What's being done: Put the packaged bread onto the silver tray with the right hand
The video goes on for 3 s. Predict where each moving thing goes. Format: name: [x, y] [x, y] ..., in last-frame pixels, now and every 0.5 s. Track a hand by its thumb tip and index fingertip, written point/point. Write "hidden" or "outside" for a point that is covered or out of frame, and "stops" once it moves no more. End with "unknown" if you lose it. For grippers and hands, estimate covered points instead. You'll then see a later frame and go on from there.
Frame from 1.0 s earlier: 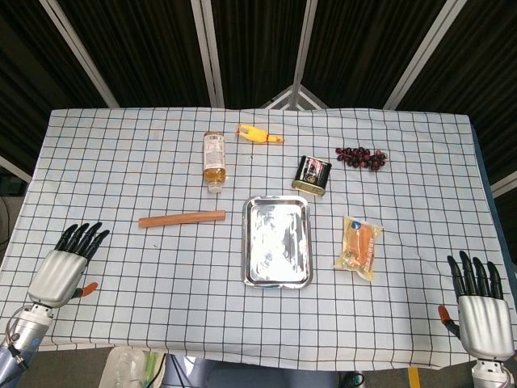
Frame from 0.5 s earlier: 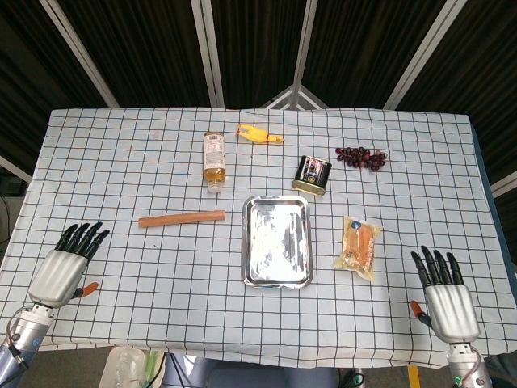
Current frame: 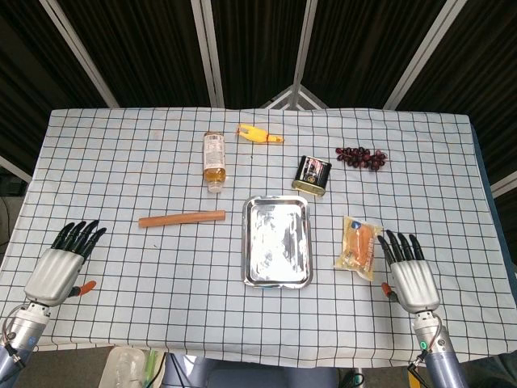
packaged bread: [359, 247] [359, 245] [363, 251] [355, 249] [292, 246] [285, 244] [284, 240]
right robot hand: [384, 284]/[380, 236] [357, 272]/[351, 229] [355, 268]/[355, 247] [341, 261]/[342, 242] [284, 264]/[275, 235] [288, 264]/[273, 216] [321, 274]/[307, 222]

